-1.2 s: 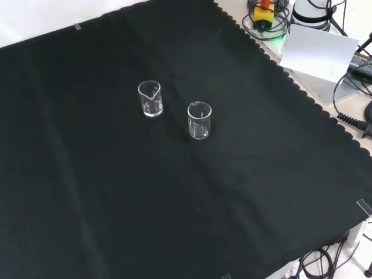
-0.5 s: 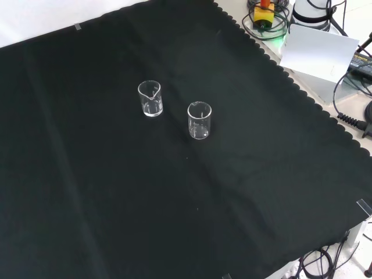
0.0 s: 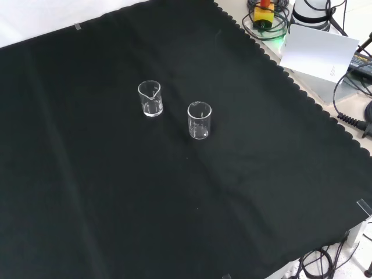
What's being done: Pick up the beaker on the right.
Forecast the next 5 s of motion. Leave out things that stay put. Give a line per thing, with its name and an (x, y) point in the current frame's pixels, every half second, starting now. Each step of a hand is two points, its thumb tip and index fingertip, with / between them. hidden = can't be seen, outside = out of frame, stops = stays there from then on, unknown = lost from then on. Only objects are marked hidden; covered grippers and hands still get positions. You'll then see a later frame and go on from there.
white and black robot hand: outside outside (163, 16)/(123, 7) (159, 23)/(119, 14) (155, 31)/(113, 22) (161, 67)/(120, 66) (162, 73)/(124, 73) (165, 80)/(125, 80) (166, 84)/(125, 84) (166, 87)/(126, 87) (166, 91)/(127, 90)

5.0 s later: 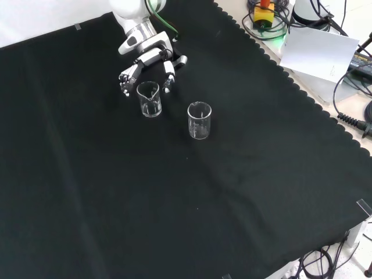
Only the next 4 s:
clear glass beaker: (149, 99) (149, 99) (149, 99) (149, 99) (148, 99) (148, 99) (149, 94) (148, 84) (158, 72)
white and black robot hand: (166, 91)/(127, 90) (164, 94)/(126, 95) (164, 97)/(126, 97) (164, 99)/(128, 99) (163, 100)/(129, 101) (163, 101)/(132, 101) (164, 97)/(134, 98) (165, 88)/(134, 88) (175, 76)/(142, 77)

